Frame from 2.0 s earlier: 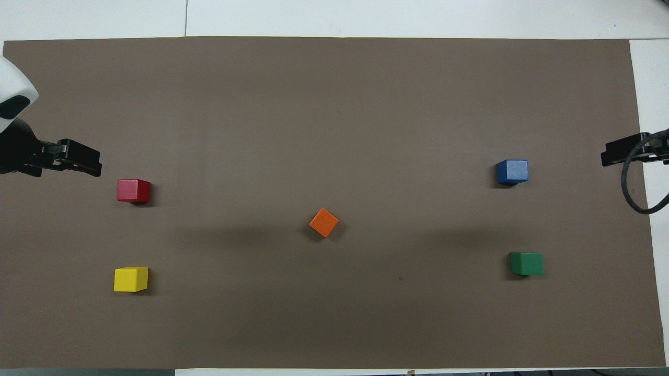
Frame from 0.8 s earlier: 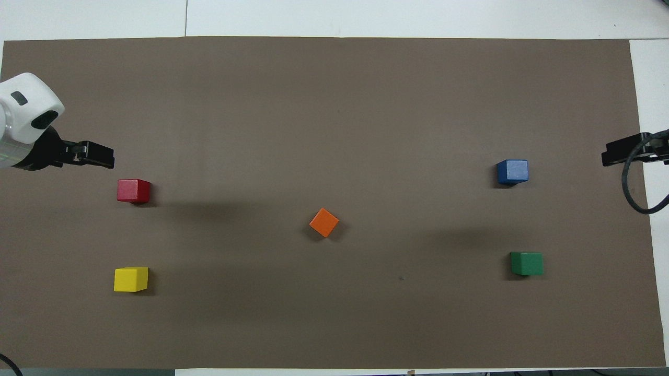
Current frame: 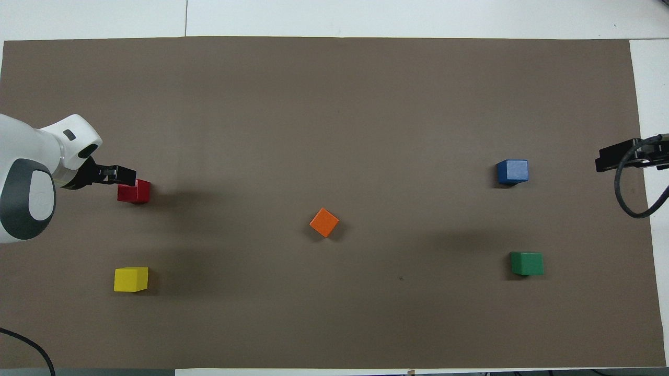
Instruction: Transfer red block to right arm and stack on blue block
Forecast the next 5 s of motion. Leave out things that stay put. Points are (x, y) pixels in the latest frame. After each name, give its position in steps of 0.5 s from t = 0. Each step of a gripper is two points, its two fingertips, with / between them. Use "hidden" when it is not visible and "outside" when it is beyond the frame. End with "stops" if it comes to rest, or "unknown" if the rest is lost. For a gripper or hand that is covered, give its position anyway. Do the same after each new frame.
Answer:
red block: (134, 191) (134, 191) (134, 191) (134, 191) (127, 193) (126, 182) (174, 175) (239, 166) (325, 174) (379, 175) (412, 193)
robot's left gripper: (131, 179)/(90, 178) (136, 183)/(96, 186) (143, 183)/(105, 186) (153, 184)/(116, 187) (140, 187)/(118, 190) (142, 170)/(123, 183) (191, 159)/(179, 184) (250, 147)/(245, 179) (333, 159)/(333, 191) (386, 160)/(393, 191) (414, 177)/(422, 207)
robot's right gripper: (659, 162)/(602, 164) (654, 166)/(598, 169) (653, 170)/(597, 172) (649, 172)/(594, 174) (644, 172)/(590, 173) (608, 173)/(563, 173) (551, 152)/(536, 153) (495, 168)/(508, 163) (477, 184)/(508, 181) (458, 190)/(489, 187) (436, 195)/(466, 191)

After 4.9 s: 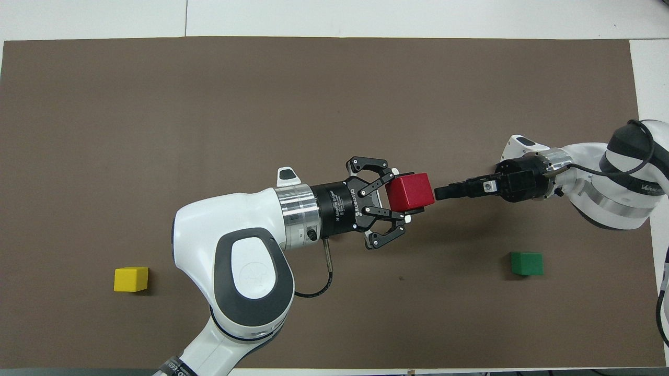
red block: (411, 192) (421, 199) (432, 203) (435, 205) (432, 204) (429, 201) (420, 197) (413, 195) (413, 188) (428, 166) (475, 137)
robot's left gripper: (412, 175)/(421, 205) (421, 182)/(430, 212) (433, 186)/(442, 215) (434, 188)/(442, 216) (434, 187)/(442, 216) (428, 178)/(439, 212) (408, 155)/(422, 206) (338, 111)/(351, 163) (259, 135)/(256, 186) (210, 163)/(193, 208) (163, 189)/(127, 215)
robot's right gripper: (438, 194)/(467, 191) (424, 199)/(452, 196) (415, 197)/(442, 194) (413, 193)/(432, 191) (414, 193)/(430, 191) (412, 190)/(427, 188) (410, 184)/(424, 182) (411, 184)/(424, 182) (411, 178)/(423, 175) (431, 148)/(435, 142) (485, 124)/(476, 117)

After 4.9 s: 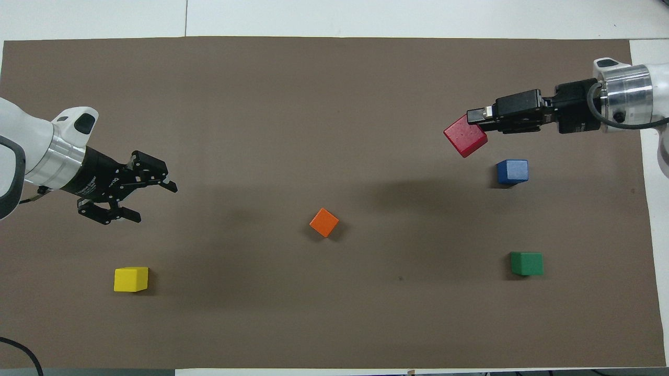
red block: (465, 136) (505, 143) (530, 169) (559, 150) (544, 137) (530, 126) (524, 131) (522, 141) (535, 153) (530, 156) (525, 162)
robot's left gripper: (172, 188)/(138, 216) (134, 197)/(90, 209) (112, 190)/(64, 195) (78, 194)/(21, 198) (101, 185)/(44, 191) (96, 174)/(40, 182) (93, 176)/(36, 184) (88, 183)/(28, 190) stops
robot's right gripper: (473, 127)/(468, 119) (518, 130)/(500, 125) (552, 155)/(529, 153) (579, 118)/(553, 119) (568, 95)/(542, 97) (548, 110)/(521, 113) (537, 124)/(511, 126) (541, 135)/(516, 136) (551, 141)/(526, 141) (547, 145)/(522, 145) (540, 151)/(516, 151)

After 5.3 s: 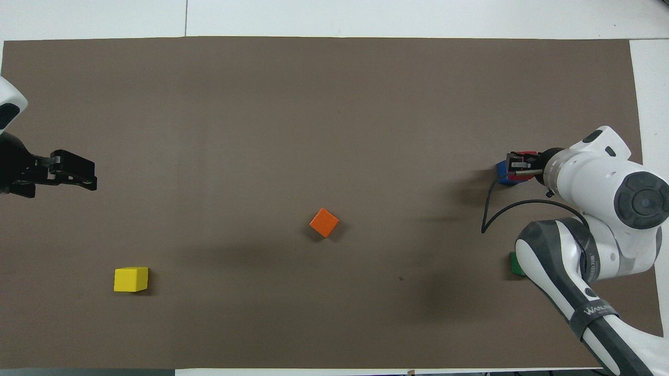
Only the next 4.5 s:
robot's right gripper: (538, 155)/(514, 155) (539, 155)/(515, 155) (539, 155)/(515, 155) (540, 155)/(516, 155) (540, 155)/(516, 155) (549, 156)/(510, 155) (556, 157)/(514, 155) (570, 153)/(524, 149) (616, 151)/(562, 154) (650, 152)/(594, 155)

